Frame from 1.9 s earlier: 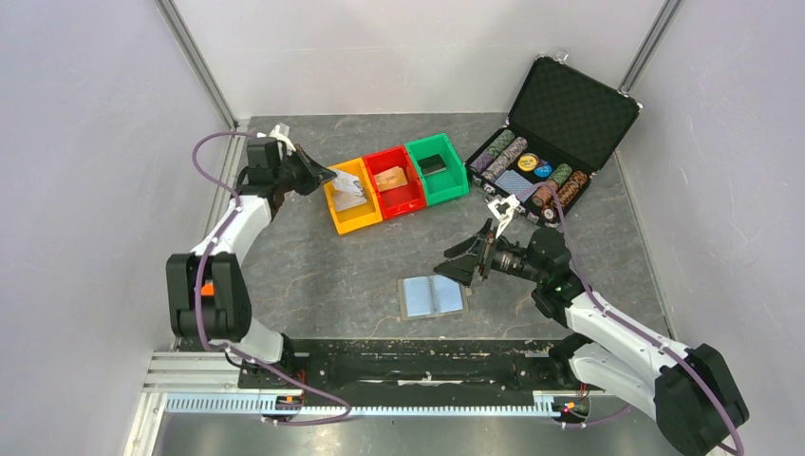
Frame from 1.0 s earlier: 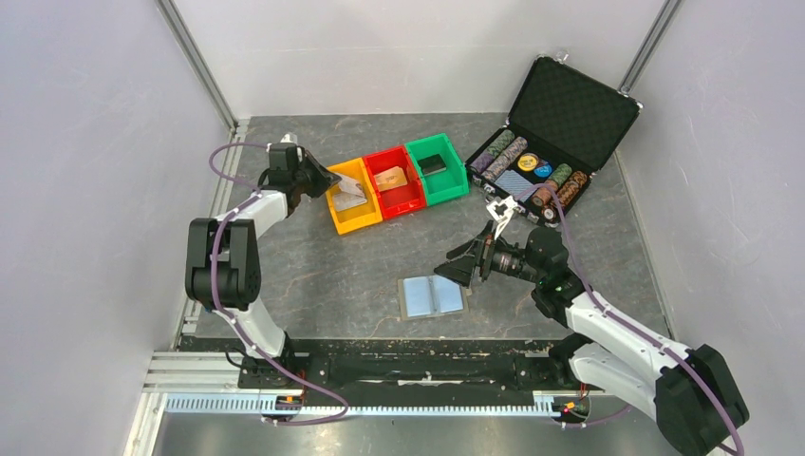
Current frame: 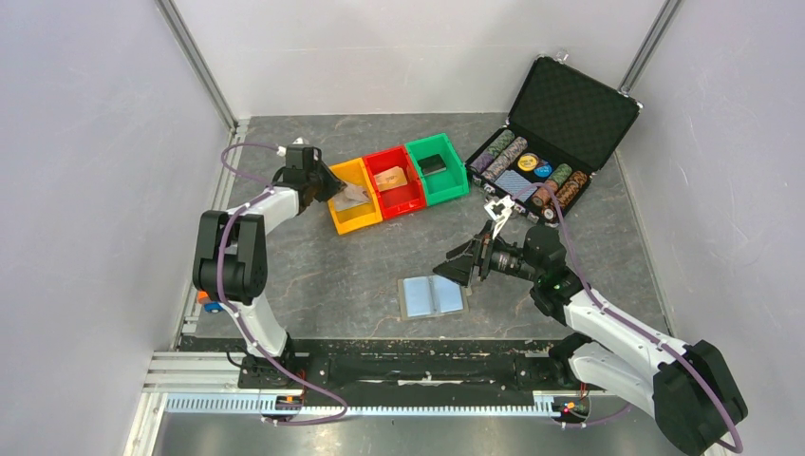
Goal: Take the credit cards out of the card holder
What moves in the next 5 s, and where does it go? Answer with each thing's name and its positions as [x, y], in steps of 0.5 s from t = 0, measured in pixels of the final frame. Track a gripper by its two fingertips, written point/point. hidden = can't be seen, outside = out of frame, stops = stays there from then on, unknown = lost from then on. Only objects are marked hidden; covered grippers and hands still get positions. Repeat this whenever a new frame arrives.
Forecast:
robot's left gripper: [343, 186]/[344, 185] [334, 182]/[340, 178] [338, 188]/[349, 184] [333, 254]/[361, 251] [316, 248]/[346, 246] [314, 249]/[344, 248] [318, 252]/[348, 251] [314, 251]/[344, 249] [304, 251]/[336, 247] stops
robot's right gripper: [434, 268]/[446, 254] [435, 270]/[449, 257] [442, 275]/[462, 263] [441, 288]/[464, 277] [407, 296]/[433, 282] [407, 300]/[433, 287] [412, 299]/[430, 290] [415, 295]/[425, 290] [426, 286]/[439, 280] [434, 280]/[449, 274] [404, 296]/[426, 284]

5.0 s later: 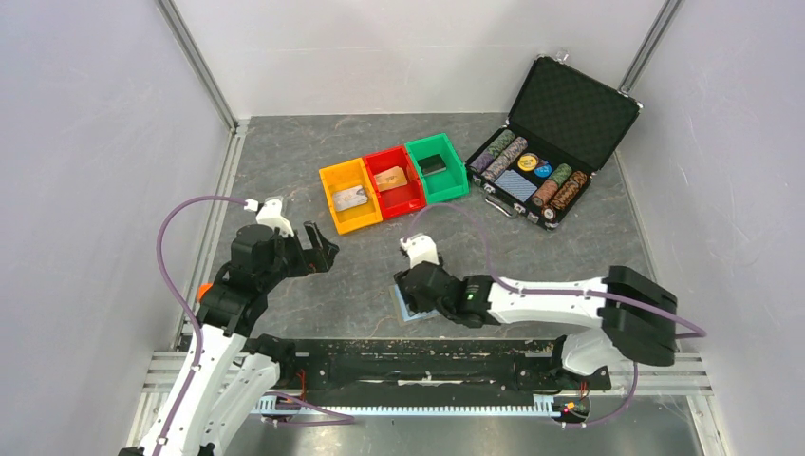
robot's left gripper: [303, 250]/[335, 246] [302, 250]/[334, 246] [302, 250]/[334, 246] [303, 250]/[335, 246] [337, 262]/[359, 259] [381, 280]/[388, 279] [419, 276]/[420, 276] [429, 284]/[430, 284] [444, 284]/[445, 284] [444, 290]/[447, 290] [408, 260]/[412, 259]
robot's right gripper: [407, 294]/[428, 282] [402, 304]/[424, 291] [402, 306]/[425, 292] [405, 299]/[414, 294] [424, 290]/[428, 289] [431, 295]/[433, 295] [432, 292]/[433, 292] [431, 294]/[435, 295] [437, 287]/[452, 285] [446, 278]/[455, 276] [417, 288]/[427, 285]

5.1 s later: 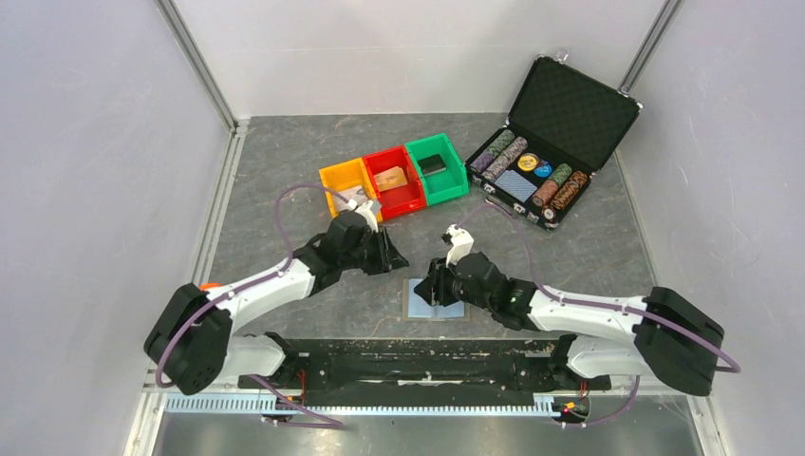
robot's left gripper: [403, 264]/[407, 263] [376, 272]/[384, 271] [365, 273]/[375, 272] [364, 273]/[374, 271] [363, 273]/[374, 272] [362, 274]/[374, 272] [360, 275]/[373, 274] [374, 285]/[382, 284] [385, 289]/[391, 288] [389, 288]/[395, 287] [391, 290]/[398, 290]
robot's right gripper: [416, 287]/[426, 284] [407, 295]/[429, 288] [403, 295]/[427, 286] [408, 298]/[435, 290] [410, 295]/[438, 289] [416, 300]/[441, 295] [422, 294]/[428, 293] [424, 292]/[426, 291] [422, 289]/[434, 287] [447, 281]/[460, 280] [418, 281]/[431, 276]

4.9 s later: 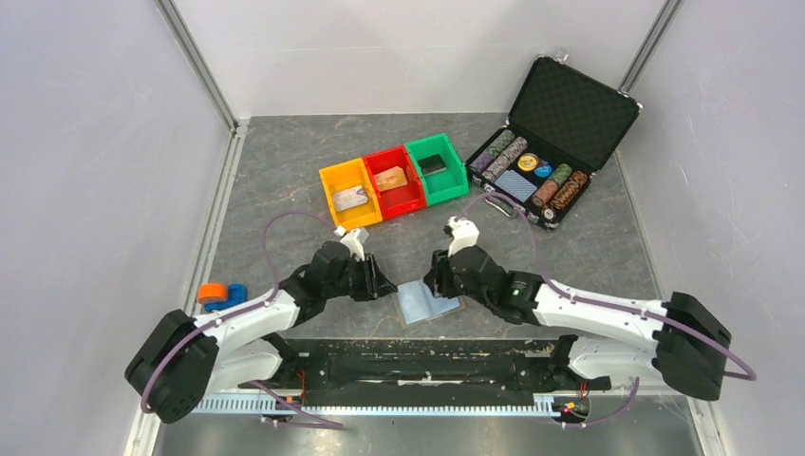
robot's left gripper: [390, 288]/[396, 288] [376, 279]/[385, 277] [359, 272]/[370, 270] [359, 274]/[370, 271] [370, 281]/[379, 280] [388, 290]/[394, 289] [401, 285]/[405, 285] [406, 286]/[410, 286] [409, 288]/[414, 288] [416, 292]/[420, 292] [424, 292]/[429, 292]
robot's right gripper: [425, 277]/[438, 274] [404, 293]/[427, 282] [401, 305]/[427, 291] [406, 300]/[423, 291] [414, 297]/[420, 294] [423, 295]/[426, 295] [422, 297]/[425, 297] [420, 298]/[423, 297] [417, 300]/[426, 298] [418, 291]/[436, 286] [432, 275]/[447, 270]

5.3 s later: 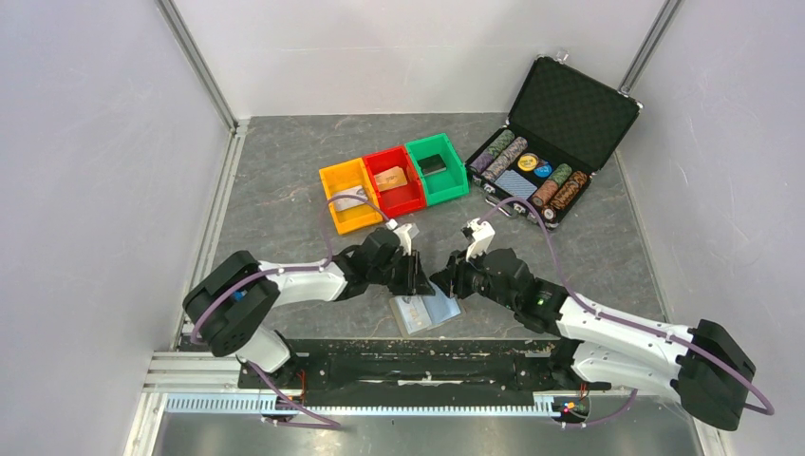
white credit card: [413, 312] [411, 311] [412, 311] [414, 311] [415, 311] [416, 311] [416, 311] [417, 311] [418, 311] [425, 308] [435, 303]
robot's left gripper: [429, 292]/[434, 292] [423, 281]/[429, 281] [402, 282]/[407, 282] [401, 297]/[404, 297] [398, 305]/[400, 305] stops
robot's right gripper: [431, 276]/[439, 272] [424, 300]/[431, 296] [429, 307]/[435, 304] [423, 307]/[429, 304] [422, 306]/[427, 304] [423, 306]/[429, 304] [426, 306]/[431, 304] [422, 306]/[426, 305] [426, 306]/[426, 306] [437, 304]/[437, 304] [448, 297]/[448, 297]

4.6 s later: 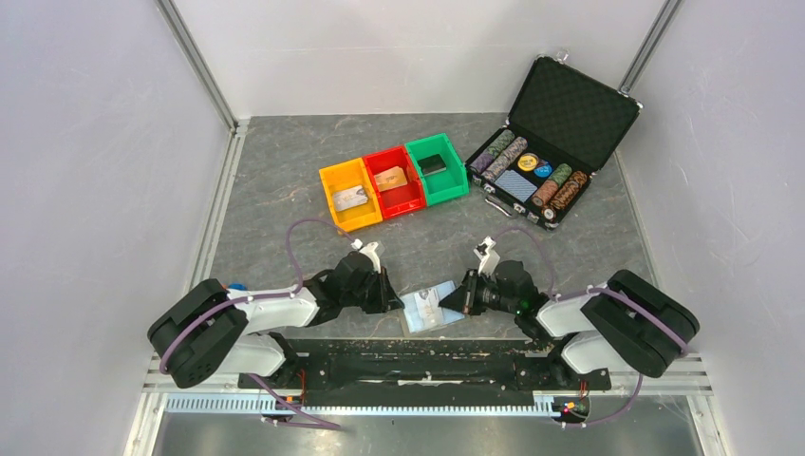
white credit card: [428, 307] [437, 302] [442, 297] [442, 295] [442, 293] [439, 292] [433, 301] [431, 312] [432, 315] [435, 296] [439, 269]
robot's left gripper: [401, 304]/[402, 304] [400, 304]/[404, 303] [405, 290]/[418, 289] [417, 290]/[430, 289] [424, 289]/[437, 289] [442, 284]/[442, 284] [438, 295]/[438, 295] [437, 307]/[437, 307] [440, 308]/[440, 308] [435, 299]/[441, 303] [422, 265]/[431, 272]
robot's right gripper: [440, 303]/[440, 303] [451, 295]/[451, 295] [452, 291]/[452, 291] [450, 289]/[450, 289] [449, 281]/[449, 281] [449, 288]/[449, 288] [450, 285]/[453, 283] [449, 297]/[449, 291] [446, 300]/[446, 296] [444, 295]/[444, 295] [451, 269]/[451, 269]

